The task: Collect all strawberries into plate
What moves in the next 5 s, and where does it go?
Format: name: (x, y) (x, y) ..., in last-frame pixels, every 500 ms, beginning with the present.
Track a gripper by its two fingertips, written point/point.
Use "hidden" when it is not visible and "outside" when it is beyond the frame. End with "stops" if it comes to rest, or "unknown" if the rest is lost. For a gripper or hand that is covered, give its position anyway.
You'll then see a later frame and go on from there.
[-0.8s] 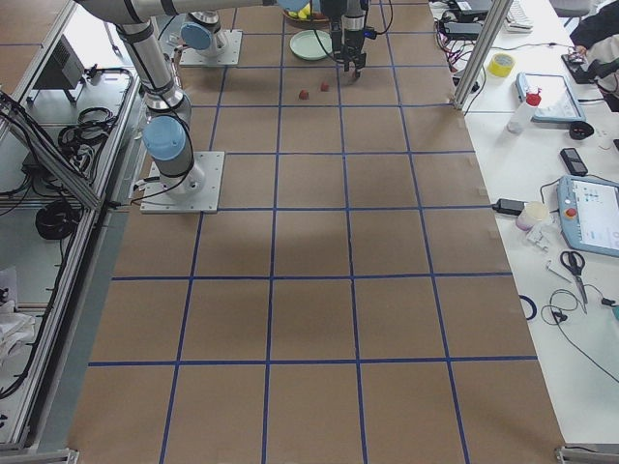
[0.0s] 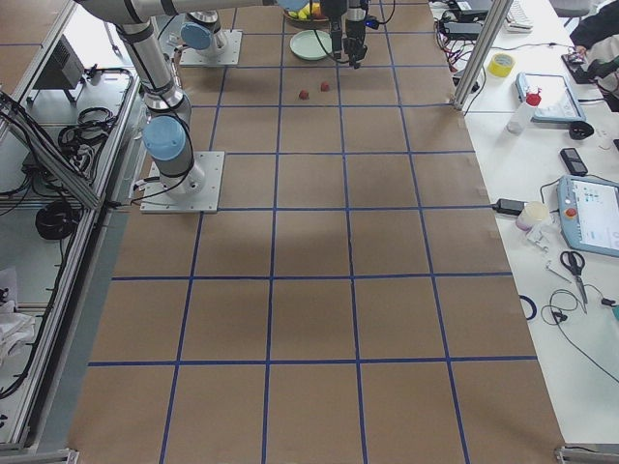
red strawberry: (356, 65) (339, 53) (322, 40) (318, 38) stops
red strawberry: (324, 86) (324, 86) (324, 86) (324, 86) (324, 86) (324, 86) (324, 86) (324, 86) (328, 80) (333, 71) hidden
robot's left gripper: (353, 67)/(357, 69) (336, 48)/(339, 52) (317, 38)/(319, 42) (315, 29)/(319, 40) (328, 34)/(336, 44) (332, 55)/(344, 62) (329, 73)/(342, 80) (322, 80)/(333, 88) (322, 86)/(327, 89) (331, 75)/(335, 78) (332, 43)/(335, 48)

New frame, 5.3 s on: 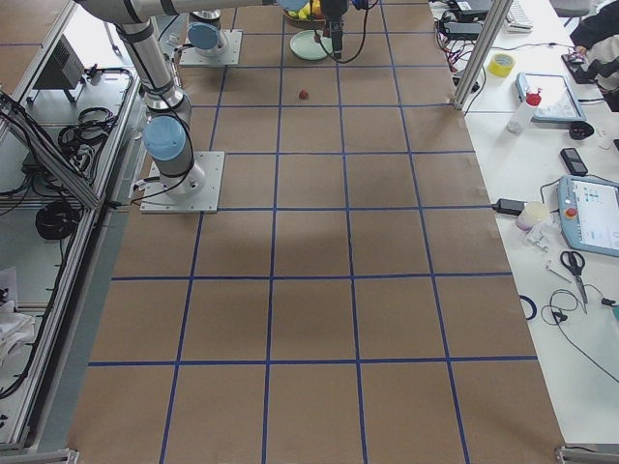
red strawberry: (304, 95) (304, 95) (304, 95) (304, 95) (306, 91) (313, 80) (319, 70) (321, 56) (321, 46) stops
robot's left gripper: (326, 34)/(329, 38) (318, 30)/(324, 40) (319, 44)/(328, 55) (309, 71)/(320, 81) (298, 82)/(307, 93) (297, 91)/(302, 96) (316, 73)/(319, 77) (321, 42)/(323, 46) (319, 36)/(322, 44) (331, 8)/(336, 21) outside/(334, 1)

